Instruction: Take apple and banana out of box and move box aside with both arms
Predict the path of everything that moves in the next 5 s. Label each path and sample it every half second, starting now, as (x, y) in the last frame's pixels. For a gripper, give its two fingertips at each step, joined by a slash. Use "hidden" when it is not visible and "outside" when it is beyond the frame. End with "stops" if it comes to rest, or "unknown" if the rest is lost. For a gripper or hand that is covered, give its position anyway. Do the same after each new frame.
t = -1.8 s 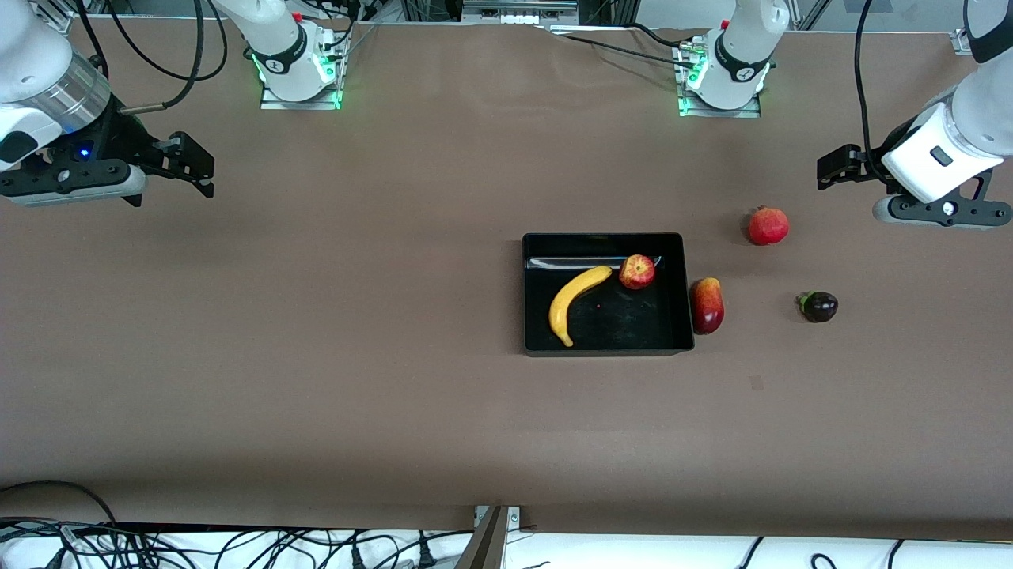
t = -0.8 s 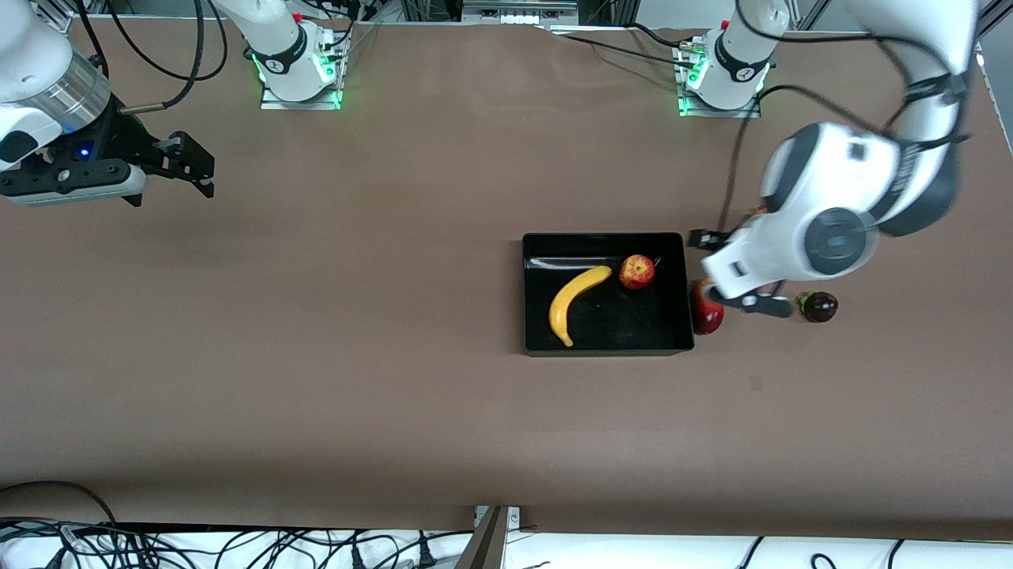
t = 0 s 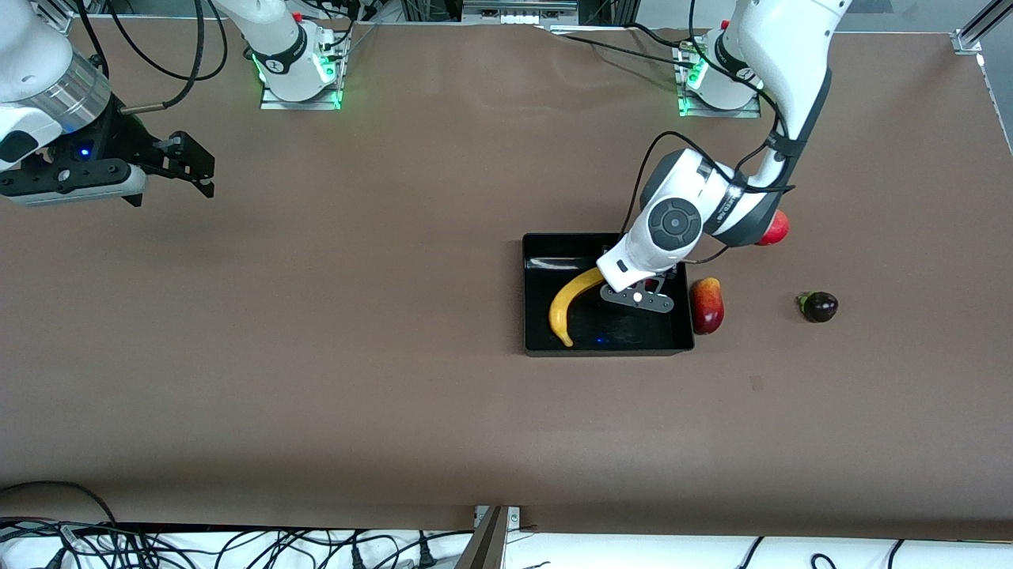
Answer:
red-yellow apple: (636, 272) hidden hidden hidden hidden hidden hidden (728, 257) (727, 252) stops
robot's left gripper: (608, 265)/(650, 274) (601, 261)/(641, 270) (601, 266)/(642, 276) (603, 266)/(645, 275) (609, 266)/(649, 277) (614, 274)/(642, 281) (667, 274)/(701, 279) (719, 269)/(751, 274) (708, 254)/(736, 260) (705, 253)/(737, 260) (715, 257)/(761, 267)

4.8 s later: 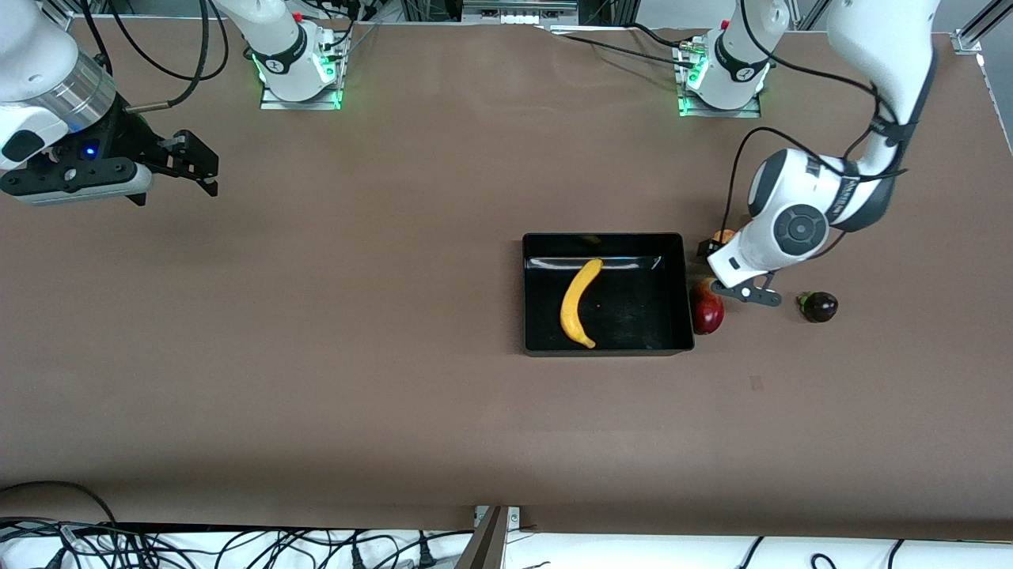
yellow banana: (576, 303) (576, 303) (576, 303) (576, 303) (576, 303) (603, 306) (632, 309) (693, 323) (788, 357) (782, 348) (782, 348)
robot's left gripper: (708, 256)/(750, 265) (694, 260)/(743, 271) (604, 270)/(650, 275) (566, 280)/(608, 284) (560, 282)/(601, 285) (572, 289)/(599, 290) (599, 292)/(615, 292) (672, 314)/(689, 316) (775, 340)/(791, 346) (756, 323)/(781, 333) (765, 300)/(809, 317)
robot's right gripper: (146, 201)/(212, 192) (146, 201)/(212, 192) (146, 201)/(212, 192) (146, 201)/(212, 192) (146, 201)/(212, 192) (146, 201)/(212, 192) (150, 201)/(216, 192) (185, 196)/(250, 183) (249, 206)/(308, 187) (342, 243)/(394, 232) (463, 267)/(509, 264)

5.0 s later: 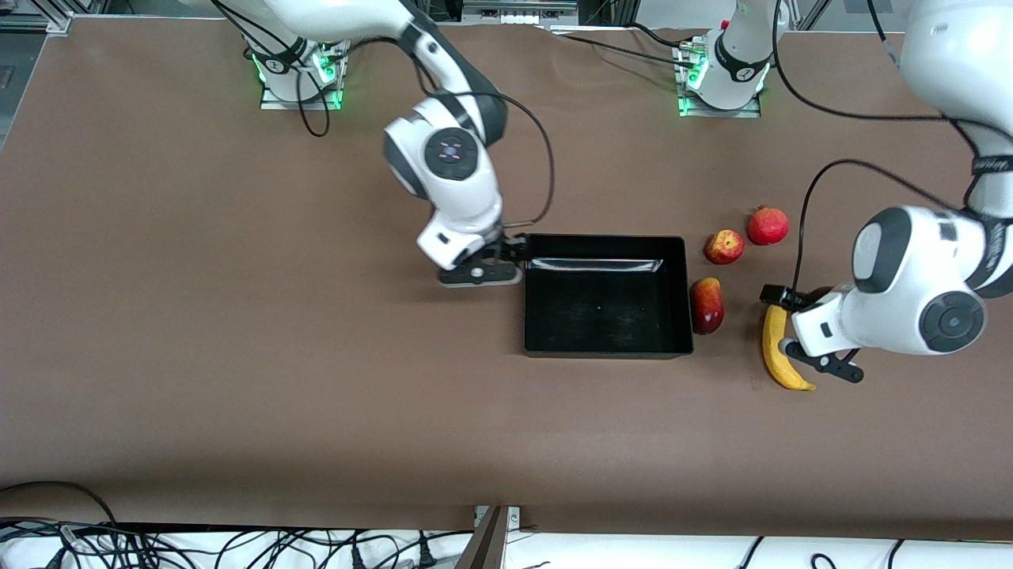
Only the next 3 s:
black box: (608, 294) (608, 294) (580, 301) (507, 313) (375, 323) (321, 302) (318, 289)
robot's left gripper: (766, 298)/(810, 316) (814, 279)/(867, 298) (865, 261)/(929, 274) (873, 222)/(941, 228) (873, 210)/(940, 213) stops
robot's right gripper: (467, 268)/(514, 265) (507, 278)/(544, 278) (519, 287)/(522, 287) (421, 309)/(424, 309) (286, 319)/(289, 319) (242, 294)/(245, 294) (243, 279)/(250, 279)

